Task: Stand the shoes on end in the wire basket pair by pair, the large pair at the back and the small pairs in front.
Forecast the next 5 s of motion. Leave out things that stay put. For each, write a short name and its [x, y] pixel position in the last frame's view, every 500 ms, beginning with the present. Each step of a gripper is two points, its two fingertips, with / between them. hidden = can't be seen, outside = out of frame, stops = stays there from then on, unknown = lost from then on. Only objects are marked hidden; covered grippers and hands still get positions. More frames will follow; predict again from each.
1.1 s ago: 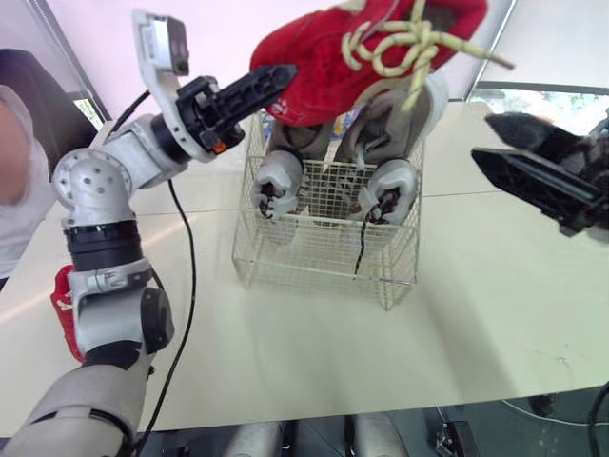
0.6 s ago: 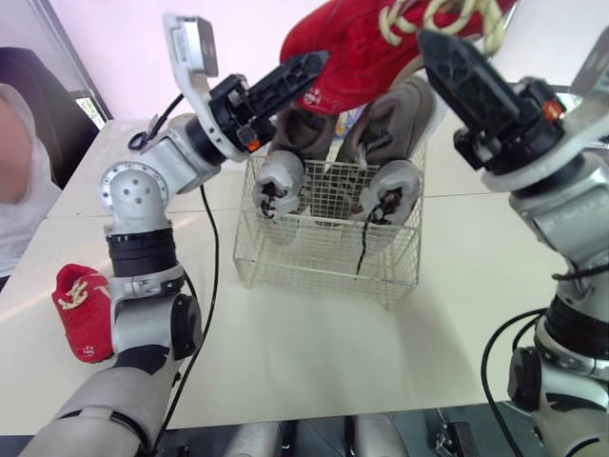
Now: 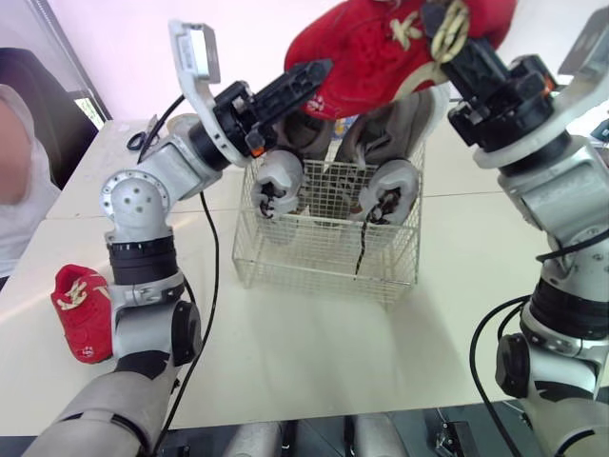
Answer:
red shoe with yellow laces: [398, 44] [423, 97] [400, 221] [393, 233] [387, 243] [382, 243] stops
red shoe with cream laces: [85, 317] [85, 317] [85, 317] [85, 317] [85, 317] [85, 317] [85, 317] [85, 317] [92, 310] [112, 304] [107, 306]
left gripper: [332, 63]/[322, 63] [280, 127]/[273, 114] [273, 181]/[269, 149] [283, 198]/[277, 164] [274, 209]/[261, 177] [191, 197]/[155, 179] [29, 262]/[0, 255] [53, 307]/[38, 310] [89, 274]/[84, 268] [155, 154]/[148, 153] [141, 255]/[137, 247]
right gripper: [424, 6]/[443, 15] [425, 88]/[447, 81] [404, 228]/[411, 192] [404, 255]/[410, 204] [403, 265]/[404, 197] [395, 207]/[377, 115] [355, 229]/[321, 148] [374, 242]/[336, 152] [368, 236]/[340, 147] [371, 229]/[349, 143] [372, 228]/[351, 144]

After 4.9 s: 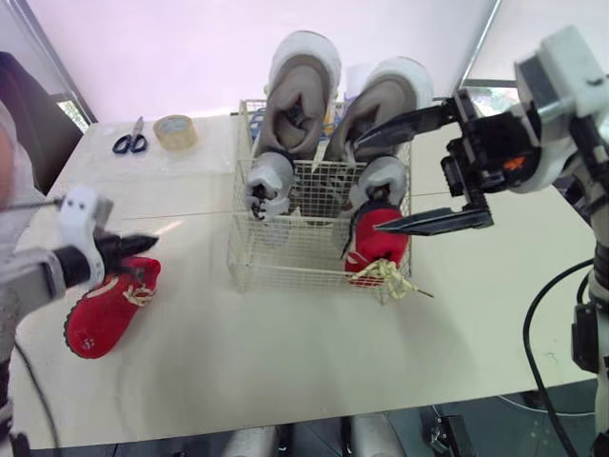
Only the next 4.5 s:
red shoe with cream laces: [110, 307] [92, 305] [88, 307] [90, 307] [92, 300] [135, 219] [219, 131] [258, 170] [267, 199] [275, 227]
left gripper: [159, 239]/[152, 238] [69, 317]/[76, 284] [86, 257]/[42, 251] [90, 278]/[79, 263] [93, 286]/[99, 263] [130, 225]/[125, 179] [212, 162]/[196, 90] [254, 201]/[241, 136] [260, 220]/[247, 170] [267, 239]/[254, 204]
right gripper: [374, 228]/[353, 144] [365, 228]/[344, 144] [360, 228]/[341, 145] [362, 228]/[344, 147] [364, 228]/[347, 147] [366, 223]/[353, 144] [376, 215]/[367, 138] [385, 212]/[382, 132] stops

